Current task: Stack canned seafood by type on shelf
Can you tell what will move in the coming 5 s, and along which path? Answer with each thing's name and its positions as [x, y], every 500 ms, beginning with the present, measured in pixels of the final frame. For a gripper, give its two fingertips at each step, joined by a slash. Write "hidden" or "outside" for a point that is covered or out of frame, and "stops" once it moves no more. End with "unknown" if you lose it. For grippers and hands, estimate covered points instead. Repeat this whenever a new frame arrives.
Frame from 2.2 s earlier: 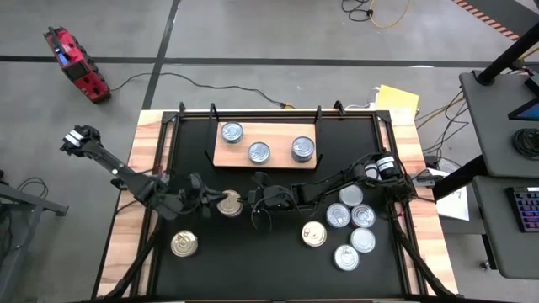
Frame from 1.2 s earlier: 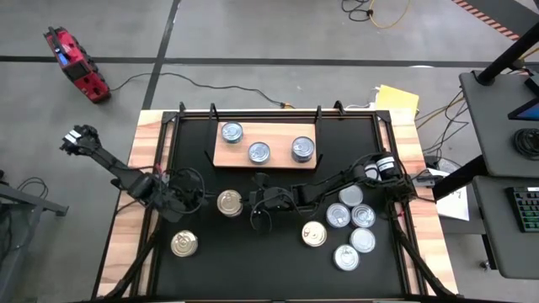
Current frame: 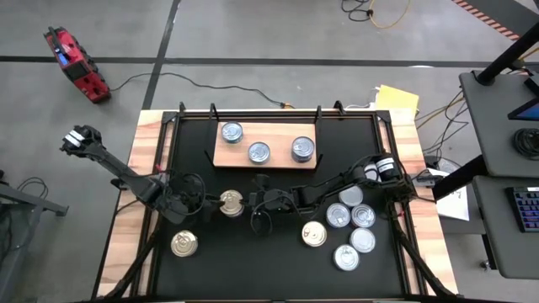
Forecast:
gold-lid can: [231, 202] [225, 201] [219, 200] [214, 200] stops
gold-lid can with blue label: [232, 206] [230, 212] [229, 217] [227, 221] [227, 221] [227, 221] [227, 222] [226, 223] stops
left gripper: [225, 201]/[221, 205] [219, 197]/[221, 204] [214, 193]/[220, 204] [210, 193]/[221, 207] [209, 201]/[226, 220] [205, 205]/[227, 223] [206, 206]/[227, 225] [205, 209]/[226, 231] [205, 212]/[225, 234] stops
right gripper: [239, 201]/[242, 208] [243, 201]/[245, 208] [248, 200]/[249, 209] [252, 200]/[252, 210] [253, 201]/[254, 211] [252, 200]/[253, 211] [251, 195]/[250, 211] [250, 184]/[245, 213] [251, 179]/[243, 214] [250, 187]/[239, 217] [248, 194]/[236, 222]

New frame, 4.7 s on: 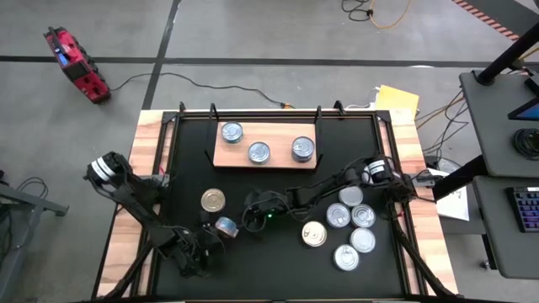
gold-lid can with blue label: [227, 226] [229, 226] [230, 224] [228, 223] [244, 218] [260, 207] [267, 208] [268, 206] [263, 195] [261, 183] [260, 181]
left gripper: [205, 215]/[223, 238] [206, 215]/[226, 238] [206, 212]/[228, 235] [207, 211]/[228, 234] [204, 208]/[226, 227] [204, 202]/[229, 219] [208, 186]/[235, 206] [209, 175]/[239, 194] [223, 183]/[242, 195] [249, 196]/[246, 204] [252, 190]/[248, 198]
right gripper: [249, 193]/[236, 220] [247, 195]/[236, 224] [242, 207]/[234, 230] [238, 211]/[233, 229] [248, 211]/[245, 224] [273, 200]/[268, 215] [280, 200]/[274, 214] [282, 198]/[275, 210] [276, 189]/[271, 198] [273, 180]/[270, 186] [272, 178]/[268, 183]

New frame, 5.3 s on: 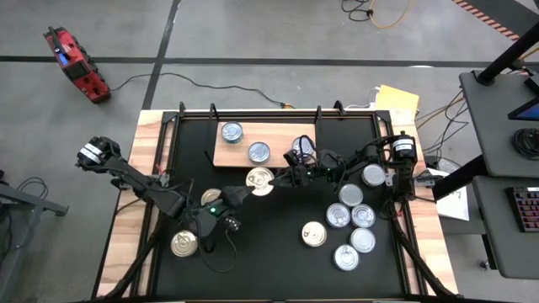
gold-lid can with blue label: [260, 181] [259, 176] [259, 175] [259, 175] [258, 174] [257, 183] [258, 191] [256, 184] [256, 182] [248, 175] [236, 173]
left gripper: [254, 187]/[250, 194] [255, 185]/[251, 192] [256, 186]/[252, 192] [257, 186]/[252, 192] [258, 187]/[253, 193] [258, 182]/[253, 195] [258, 177]/[254, 195] [258, 178]/[253, 190] [258, 180]/[253, 188] [248, 174]/[245, 181] [236, 171]/[234, 179]

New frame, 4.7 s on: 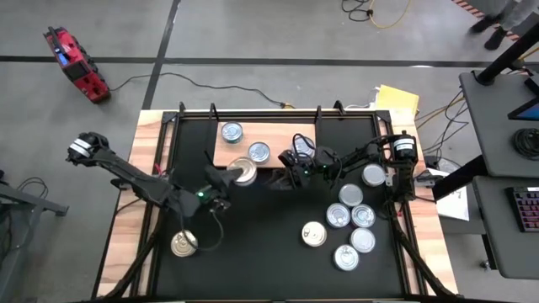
gold-lid can with blue label: [243, 172] [232, 174] [237, 177] [241, 182] [246, 188] [249, 192] [252, 186] [254, 178] [249, 178] [238, 176] [230, 166]
left gripper: [243, 170]/[240, 178] [232, 171]/[230, 179] [237, 174]/[235, 183] [242, 179]/[239, 189] [246, 183]/[243, 194] [249, 187]/[247, 198] [245, 181]/[245, 195] [239, 172]/[243, 190] [224, 168]/[228, 188] [202, 154]/[207, 175] [200, 146]/[208, 162]
right gripper: [271, 170]/[264, 185] [274, 169]/[267, 189] [274, 175]/[277, 190] [269, 177]/[274, 195] [265, 178]/[272, 199] [257, 181]/[265, 202] [257, 177]/[260, 194] [261, 170]/[260, 184] [256, 171]/[256, 185] [245, 171]/[245, 184] [235, 164]/[236, 175]

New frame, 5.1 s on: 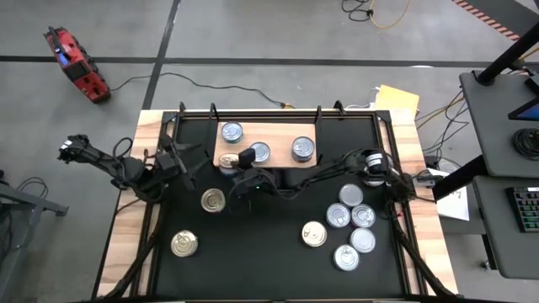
left gripper: [200, 145]/[209, 159] [200, 143]/[208, 158] [200, 142]/[208, 157] [200, 142]/[208, 157] [201, 142]/[208, 157] [202, 143]/[209, 158] [202, 143]/[209, 158] [203, 145]/[209, 161] [205, 153]/[213, 172] [219, 168]/[221, 186] [231, 174]/[228, 188]
right gripper: [233, 162]/[235, 173] [233, 159]/[235, 169] [233, 157]/[235, 167] [233, 156]/[235, 167] [232, 156]/[234, 167] [232, 156]/[234, 167] [234, 152]/[235, 167] [236, 148]/[236, 167] [241, 146]/[239, 167] [254, 144]/[250, 164] [265, 146]/[260, 165]

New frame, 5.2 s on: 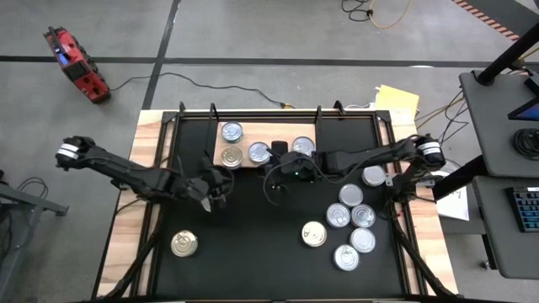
left gripper: [233, 173]/[229, 185] [234, 168]/[230, 179] [235, 164]/[232, 173] [236, 161]/[233, 168] [237, 158]/[233, 167] [234, 164]/[230, 168] [232, 163]/[228, 167] [232, 163]/[228, 167] [232, 163]/[228, 167] [237, 170]/[232, 174] [241, 176]/[237, 180]
right gripper: [267, 148]/[262, 167] [269, 148]/[265, 167] [271, 147]/[268, 167] [273, 147]/[270, 167] [274, 147]/[272, 167] [284, 151]/[286, 169] [297, 157]/[297, 169] [300, 157]/[299, 167] [299, 154]/[298, 164] [298, 169]/[298, 184] [296, 184]/[299, 204]

